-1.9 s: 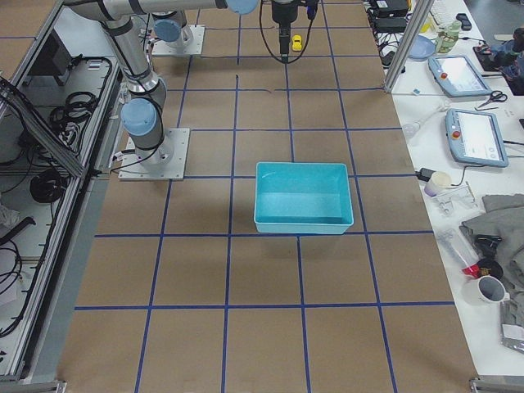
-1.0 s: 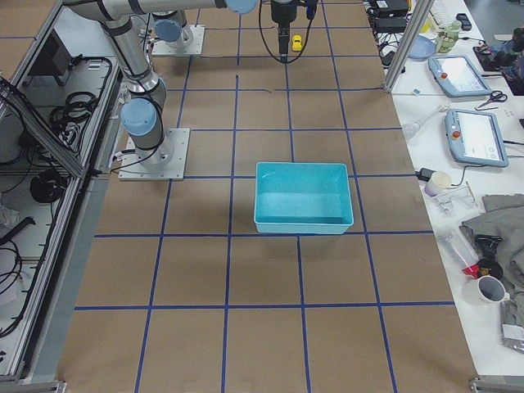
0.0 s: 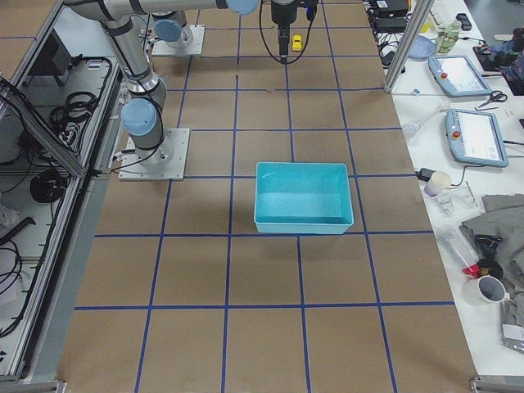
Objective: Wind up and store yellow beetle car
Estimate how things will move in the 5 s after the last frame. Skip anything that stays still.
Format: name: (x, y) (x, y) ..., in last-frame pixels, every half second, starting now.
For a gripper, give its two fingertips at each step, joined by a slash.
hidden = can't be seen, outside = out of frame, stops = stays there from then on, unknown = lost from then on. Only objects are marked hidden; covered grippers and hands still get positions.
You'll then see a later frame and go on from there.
right gripper: outside outside outside outside (289, 11)/(309, 11) (289, 20)/(308, 20) (289, 30)/(308, 30) (289, 38)/(307, 38) (289, 40)/(305, 40) (290, 39)/(303, 39) (290, 37)/(302, 37)

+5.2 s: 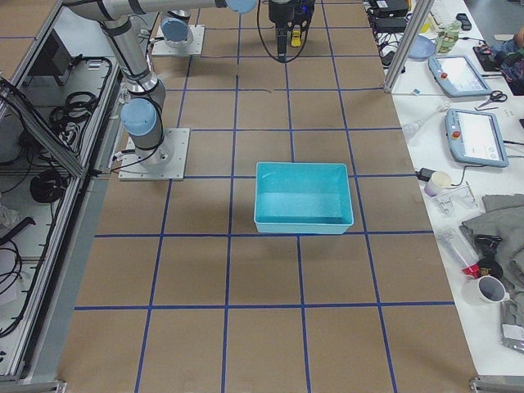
yellow beetle toy car: (296, 38) (295, 34) (294, 31) (294, 31) (293, 35) (293, 44) (293, 59) (294, 91) (294, 113) (294, 118) (294, 123)
left gripper: (282, 61)/(282, 47) (282, 61)/(281, 47) (282, 61)/(281, 47) (282, 61)/(281, 47) (282, 61)/(281, 47) (282, 61)/(281, 47) (282, 62)/(281, 48) (282, 62)/(281, 48) (282, 64)/(282, 50) (284, 68)/(284, 53) (285, 72)/(286, 57)
right gripper: (291, 37)/(301, 37) (290, 33)/(301, 33) (289, 30)/(300, 30) (287, 28)/(300, 28) (286, 28)/(301, 28) (285, 27)/(302, 27) (284, 25)/(302, 25) (284, 19)/(302, 19) (283, 15)/(301, 15) outside outside

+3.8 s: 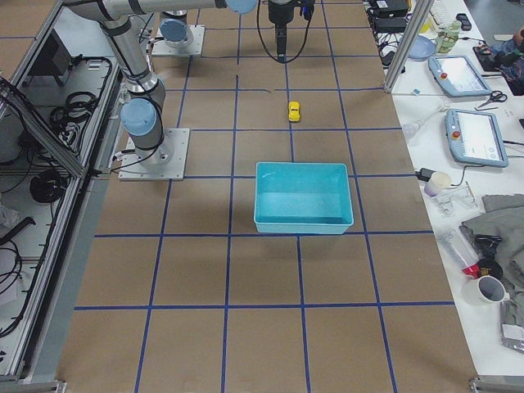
yellow beetle toy car: (294, 111) (294, 116) (294, 121) (294, 126) (294, 126) (294, 126) (294, 126) (294, 126) (294, 126) (300, 123) (301, 149)
left gripper: (282, 62)/(281, 48) (283, 66)/(283, 52) (285, 70)/(285, 56) (287, 74)/(287, 60) (301, 92)/(297, 77) (304, 102)/(290, 92) (305, 112)/(284, 107) (304, 119)/(285, 119) (301, 125)/(288, 125) (306, 121)/(294, 121) (308, 147)/(295, 147)

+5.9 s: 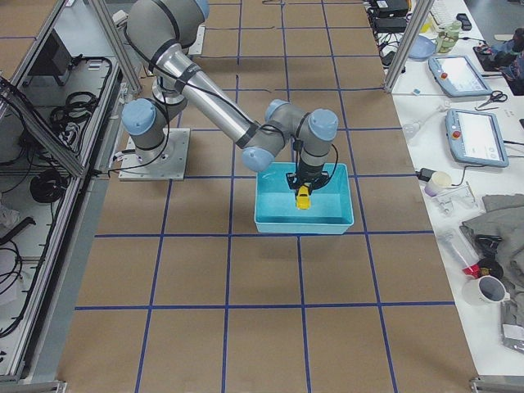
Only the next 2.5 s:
yellow beetle toy car: (303, 196) (299, 201) (295, 205) stops
left gripper: (310, 194)/(296, 194) (311, 181)/(291, 181) (313, 169)/(285, 167) (307, 122)/(281, 116) (300, 67)/(277, 56) (291, 52)/(284, 39)

